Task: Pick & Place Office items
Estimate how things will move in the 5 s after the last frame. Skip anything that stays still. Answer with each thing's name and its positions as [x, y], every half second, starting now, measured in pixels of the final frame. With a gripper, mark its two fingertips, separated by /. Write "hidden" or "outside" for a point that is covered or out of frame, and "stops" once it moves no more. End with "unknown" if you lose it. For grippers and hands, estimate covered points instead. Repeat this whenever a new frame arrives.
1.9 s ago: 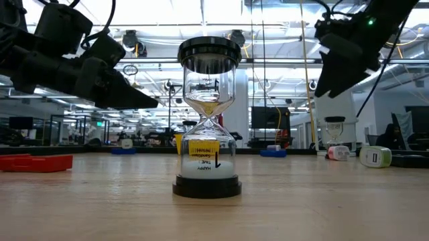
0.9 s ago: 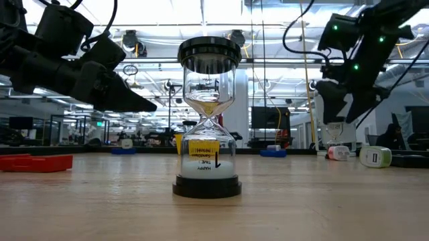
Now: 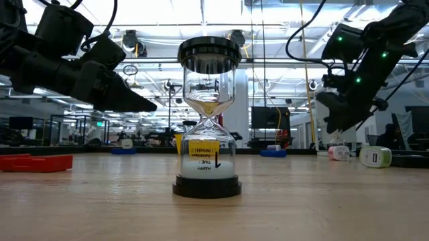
small hourglass with black caps: [334, 133] [320, 120] [276, 119] [240, 127] [226, 135] [226, 136] [228, 137] [230, 137] stops
robot's right gripper: [332, 127]/[341, 126] [315, 112]/[323, 114] [273, 102]/[281, 105] [230, 115]/[237, 116] [225, 124]/[233, 125] [225, 125]/[233, 126] [225, 125]/[235, 126] [227, 124]/[240, 124] [232, 111]/[247, 113] [224, 115]/[239, 118] [227, 124]/[240, 125]

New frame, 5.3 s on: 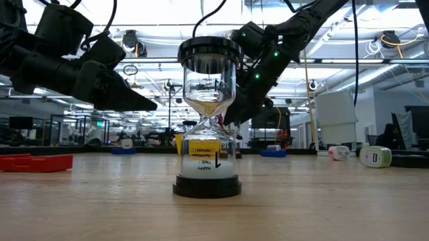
small hourglass with black caps: [232, 137] [224, 125] [217, 112] [210, 116] [208, 122] [207, 132] hidden hidden hidden hidden hidden
robot's right gripper: [230, 124]/[239, 125] [219, 95]/[229, 98] [210, 96]/[219, 97] [209, 107]/[218, 108] [209, 111]/[218, 112] [211, 118]/[220, 118] [212, 122]/[221, 123] [211, 122]/[222, 123] [209, 110]/[222, 111] [222, 115]/[223, 115] [219, 117]/[220, 117]

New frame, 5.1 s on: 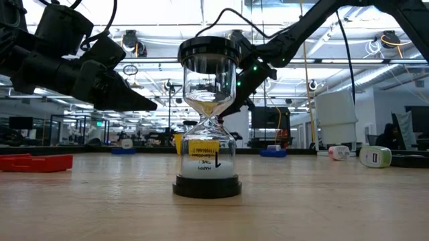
white charger with yellowish trim: [127, 145] [127, 145] [127, 145] [127, 145] [127, 145] [127, 145] [127, 145] [127, 145] [126, 143] [123, 130] [109, 119]
robot's left gripper: [157, 106]/[156, 106] [157, 106]/[156, 106] [157, 107]/[156, 106] [161, 103]/[161, 103] [128, 125]/[130, 125] [121, 132]/[139, 132] [116, 142]/[138, 143] [122, 144]/[136, 145] [126, 146]/[134, 147] [126, 128]/[134, 130] [111, 120]/[114, 122]
robot's right gripper: [219, 118]/[220, 118] [216, 115]/[216, 115] [215, 89]/[215, 89] [258, 77]/[258, 77] [270, 78]/[270, 78] stops

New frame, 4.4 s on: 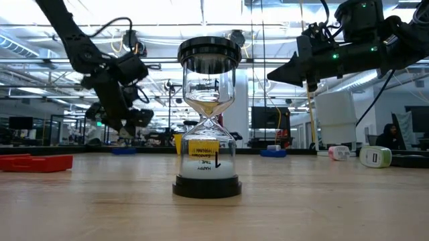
white charger with yellowish trim: [125, 133] [112, 121] [61, 94] [12, 70] hidden hidden hidden hidden hidden hidden hidden
robot's left gripper: [126, 133]/[135, 135] [113, 123]/[117, 125] [97, 99]/[92, 94] outside outside outside outside outside outside outside outside

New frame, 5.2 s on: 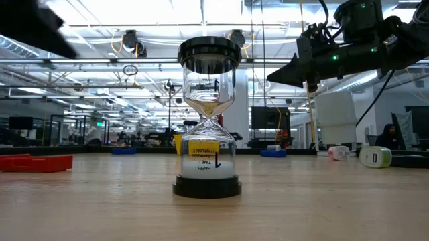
robot's left gripper: [78, 58]/[77, 58] [145, 102]/[145, 102] [140, 113]/[141, 113] [147, 102]/[147, 102] [143, 94]/[143, 93] [143, 94]/[142, 94] [142, 97]/[142, 97] stops
robot's right gripper: [269, 77]/[269, 77] [269, 77]/[269, 77] [270, 80]/[270, 80] [273, 98]/[275, 98] [268, 129]/[280, 129] [273, 149]/[286, 147] [274, 149]/[281, 150] [271, 145]/[277, 146] [270, 139]/[278, 139] [266, 146]/[282, 145] [267, 154]/[279, 153]

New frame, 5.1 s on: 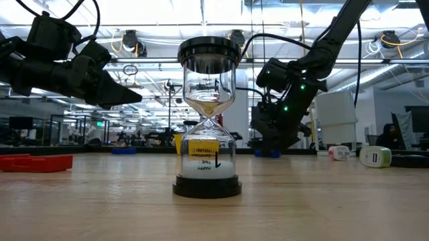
blue stapler: [267, 153] [269, 146] [308, 140] [379, 161] [401, 166] [404, 167] [404, 167] [404, 167] [404, 167] [417, 137] hidden
robot's right gripper: [267, 154]/[277, 153] [271, 148]/[278, 148] [316, 139]/[314, 140] [405, 160]/[392, 158] outside/[414, 163] [408, 121]/[391, 126] [404, 150]/[384, 139] [416, 169]/[392, 158] [423, 173]/[406, 166] [428, 145]/[414, 145] outside

